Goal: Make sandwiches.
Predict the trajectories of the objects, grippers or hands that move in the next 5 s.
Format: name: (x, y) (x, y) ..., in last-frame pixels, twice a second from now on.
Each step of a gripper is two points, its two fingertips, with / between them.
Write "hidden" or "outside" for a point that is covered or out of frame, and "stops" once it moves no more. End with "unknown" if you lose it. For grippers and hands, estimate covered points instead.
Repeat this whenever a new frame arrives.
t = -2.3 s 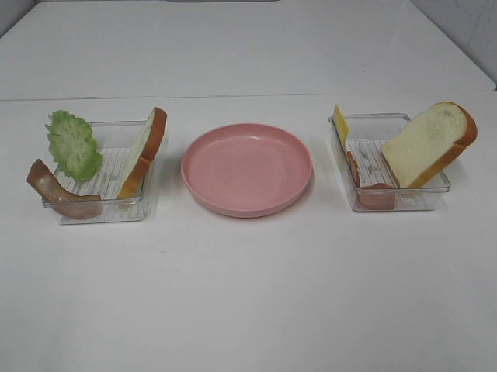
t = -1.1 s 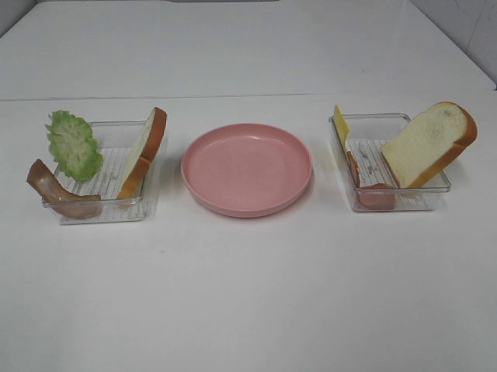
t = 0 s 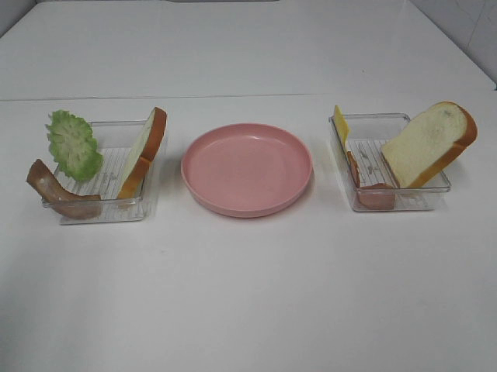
white bread slice: (141, 157) (141, 157) (141, 157) (141, 157) (141, 157) (133, 158) (143, 135) (165, 99) (193, 71) (247, 115) (257, 144)
left gripper: outside (0, 45)/(30, 43) (52, 77)/(102, 84) (110, 107)/(168, 123) (116, 122)/(169, 145) (124, 130)/(152, 142) (137, 108)/(153, 113) (149, 74)/(164, 76) (169, 45)/(182, 43) (218, 97)/(230, 91) (225, 122)/(246, 112)

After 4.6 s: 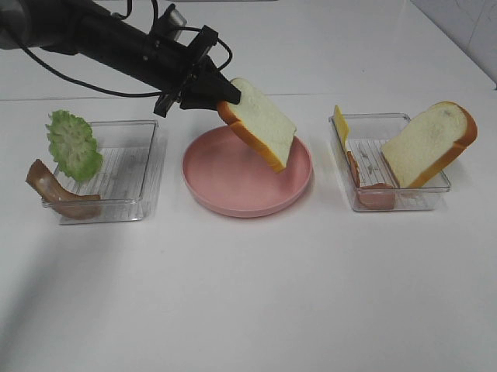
white bread slice: (258, 124) (257, 149) (242, 156) (249, 156) (249, 164) (245, 173) stops
left gripper: (228, 107)/(239, 101) (224, 126)/(248, 114) (203, 139)/(246, 119) (213, 134)/(256, 119) (205, 143)/(251, 141) (176, 131)/(225, 146) (102, 103)/(160, 115) (35, 82)/(99, 88) (19, 100)/(78, 101) (40, 121)/(84, 122) (55, 126)/(77, 128)

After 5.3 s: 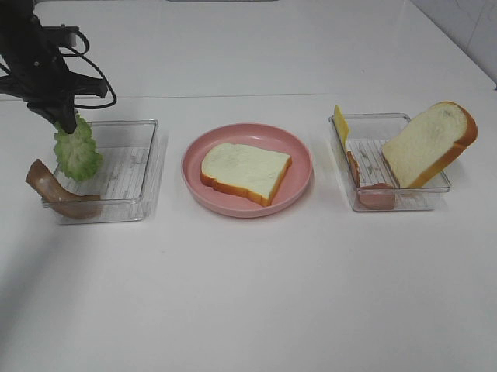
green lettuce leaf: (76, 146) (105, 92) (193, 73) (258, 110) (253, 137) (248, 157) (244, 159) stops
left gripper: (63, 129)/(71, 133) (99, 79)/(105, 80) (184, 61)/(190, 58) (248, 97)/(254, 94) (245, 124)/(251, 121) (233, 143)/(252, 139) (210, 140)/(250, 134) (178, 117)/(224, 116) (118, 74)/(172, 84) (34, 111)/(90, 112) (2, 162)/(61, 164)

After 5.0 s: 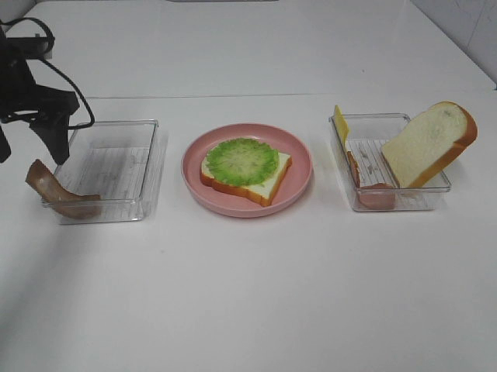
brown bacon strip: (61, 196) (61, 196) (62, 196) (64, 193) (94, 130) (182, 66) (259, 109) (263, 161) (253, 161) (243, 162) (238, 161)
left gripper: (2, 162)/(61, 164) (19, 174)/(69, 175) (33, 174)/(62, 175) (47, 170)/(55, 171) (83, 109)/(90, 108) (172, 51)/(178, 45) (244, 95)/(250, 89) (242, 145)/(249, 140) (227, 148)/(234, 145) (212, 151)/(220, 148) (205, 149)/(226, 140)

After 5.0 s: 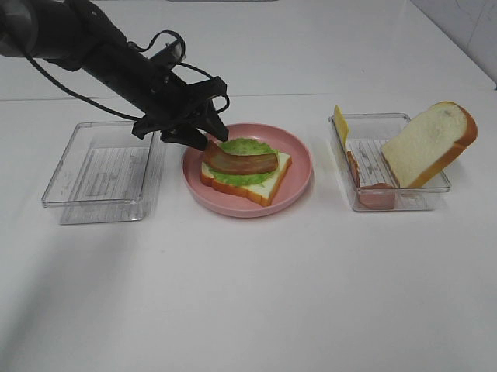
left gripper: (205, 149)/(226, 140) (119, 86)/(169, 90) (68, 49)/(134, 60) outside outside outside outside outside outside outside outside
right gripper: outside outside outside outside outside outside outside (419, 81)/(467, 77) (365, 110)/(408, 102) (331, 148)/(373, 142) (334, 170)/(371, 165)

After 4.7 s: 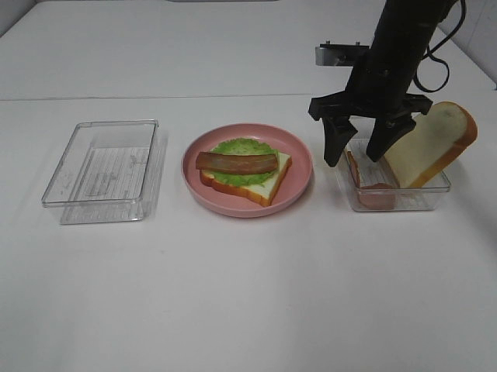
reddish bacon strip: (367, 187) (367, 187) (366, 176) (365, 162) (335, 105) (269, 96) (221, 112) (221, 135) (240, 151) (248, 158) (251, 160)
right gripper: (331, 166)/(373, 160) (336, 174)/(370, 169) (347, 162)/(369, 160) (360, 145)/(370, 147) (341, 87)/(348, 91) (275, 74)/(281, 81) (230, 92)/(234, 100) (241, 128)/(245, 135) (261, 145)/(268, 152) (257, 143)/(288, 153) (249, 115)/(294, 128)

